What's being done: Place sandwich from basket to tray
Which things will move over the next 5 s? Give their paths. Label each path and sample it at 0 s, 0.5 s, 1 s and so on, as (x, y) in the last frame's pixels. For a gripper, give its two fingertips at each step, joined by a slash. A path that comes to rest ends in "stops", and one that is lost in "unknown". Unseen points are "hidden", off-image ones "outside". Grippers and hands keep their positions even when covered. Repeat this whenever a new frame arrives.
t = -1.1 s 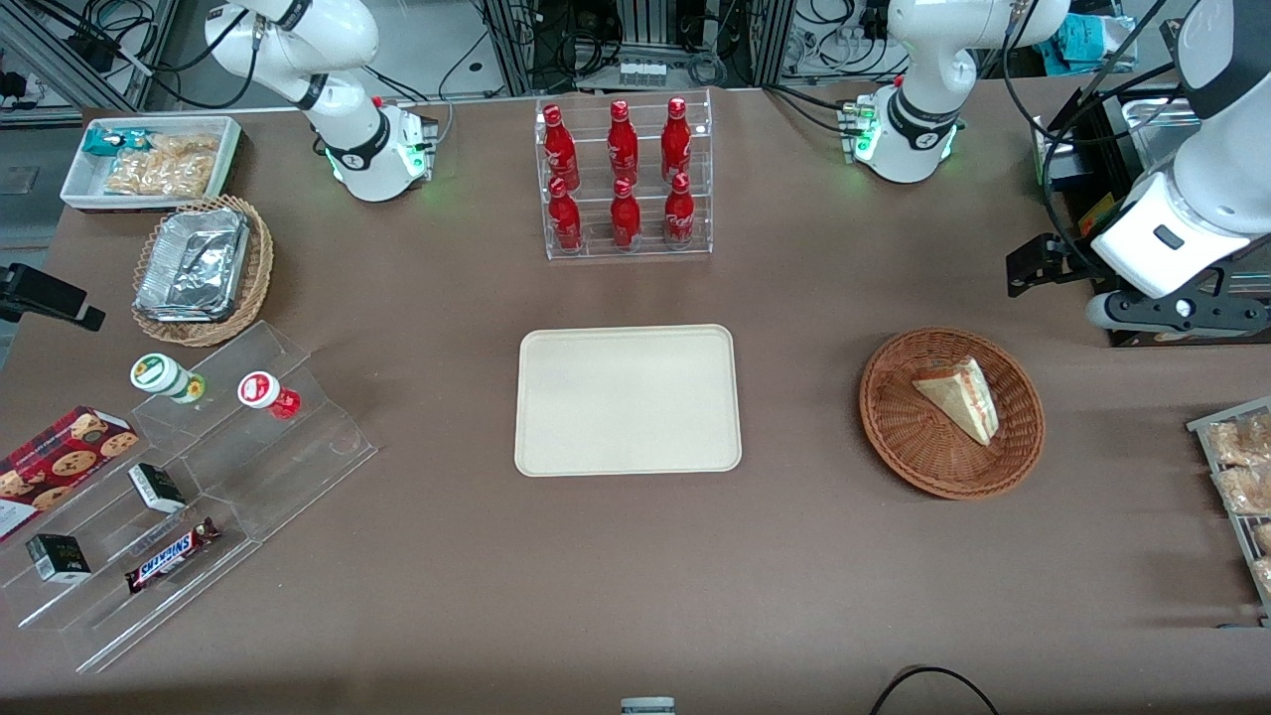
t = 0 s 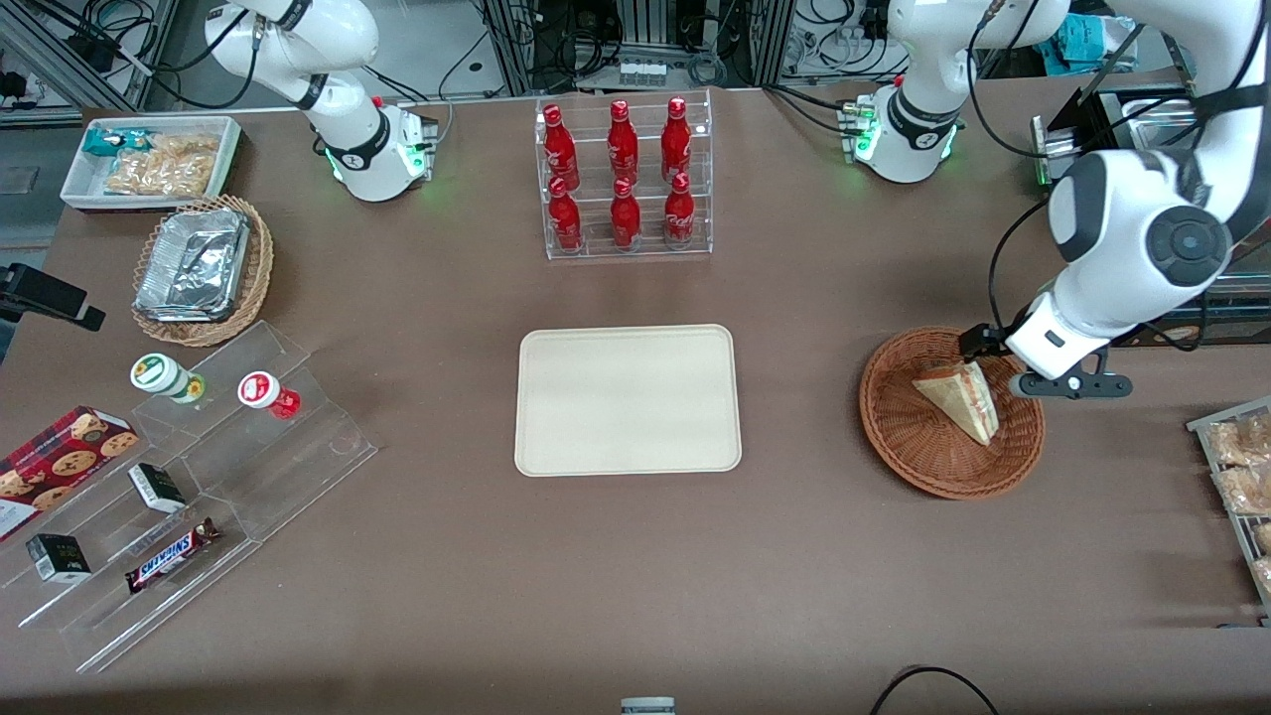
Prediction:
triangular sandwich: (959, 399) (959, 399) (959, 399) (959, 399) (942, 388) (849, 390) (742, 399) (663, 396) (633, 390) (619, 389) (618, 389)
gripper: (970, 357)/(1033, 358) (962, 371)/(1015, 354) (959, 401)/(990, 362) (952, 400)/(972, 367) (945, 375)/(952, 368) (851, 371)/(859, 368) (733, 374)/(742, 372) (654, 375)/(662, 373) (626, 370)/(634, 368) (604, 372)/(632, 367) (623, 372)/(678, 357)

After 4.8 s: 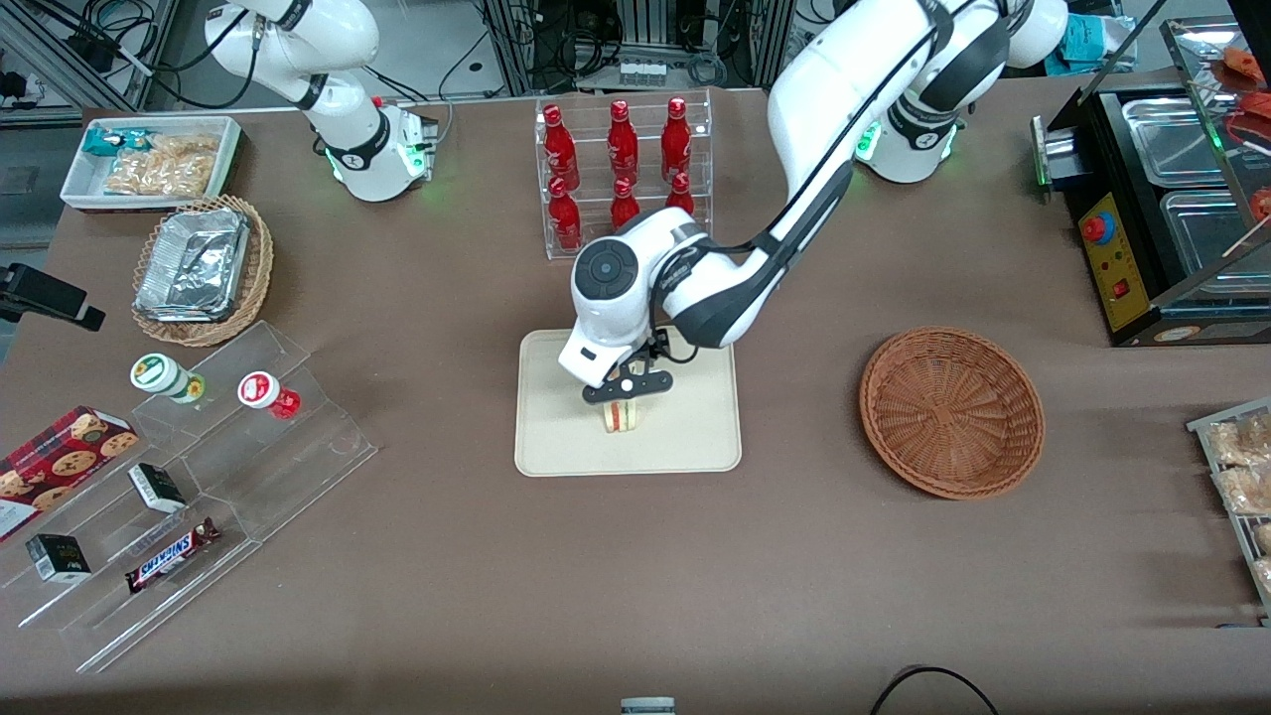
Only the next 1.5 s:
gripper: (600, 372)/(647, 363) (668, 385)/(724, 364) (773, 382)/(833, 365) (894, 324)/(960, 317)

